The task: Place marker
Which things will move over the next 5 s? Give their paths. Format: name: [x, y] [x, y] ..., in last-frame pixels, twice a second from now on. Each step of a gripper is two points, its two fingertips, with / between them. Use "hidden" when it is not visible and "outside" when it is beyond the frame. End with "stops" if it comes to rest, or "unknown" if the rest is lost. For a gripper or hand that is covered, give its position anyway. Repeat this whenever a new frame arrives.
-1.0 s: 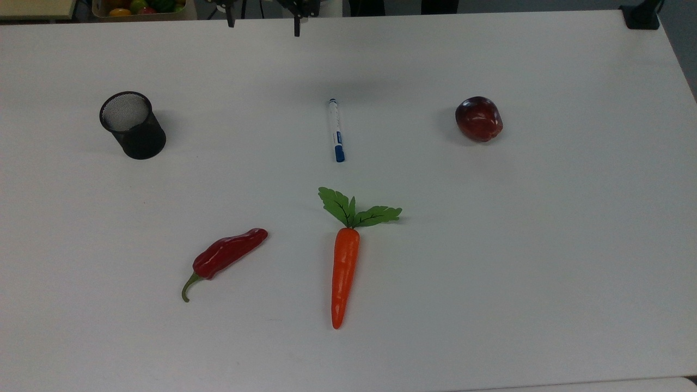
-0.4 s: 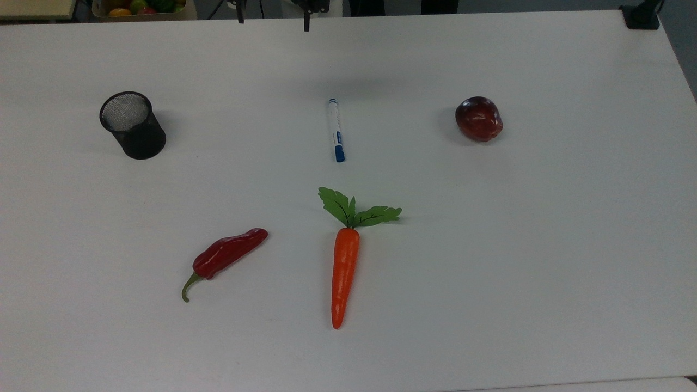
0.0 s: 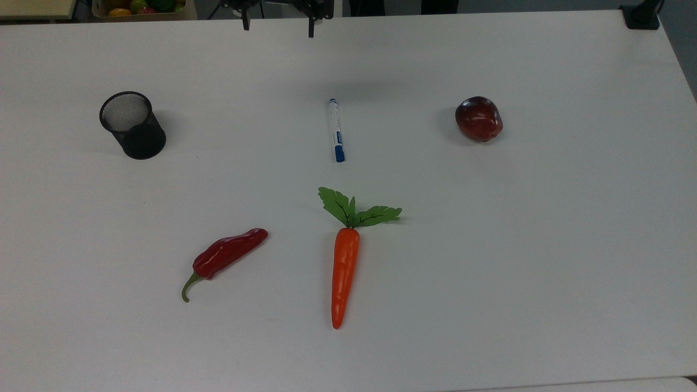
white marker with blue cap: [337, 131] [337, 131] [337, 131] [337, 131] [339, 131] [323, 121] [276, 100] [153, 88] [86, 103] [98, 118] [122, 125]
gripper: [250, 28]/[308, 34] [286, 80]/[338, 81] [302, 130]/[348, 127] [321, 147]/[357, 143] [337, 149]/[346, 148] [334, 141]/[343, 141] [270, 116]/[280, 117] [130, 99]/[140, 103] [62, 111]/[71, 116] [78, 127]/[86, 131] [75, 124]/[93, 133]

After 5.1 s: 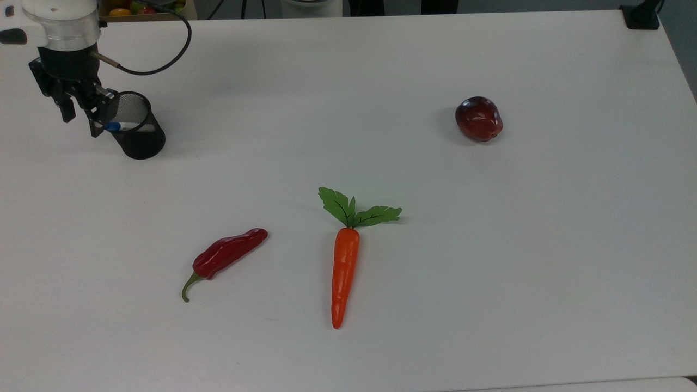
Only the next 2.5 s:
gripper: [71, 121]/[96, 134] [64, 113]/[109, 135] [64, 113]/[110, 136] [75, 117]/[122, 139] [163, 103]/[217, 116] [236, 24]/[294, 30]

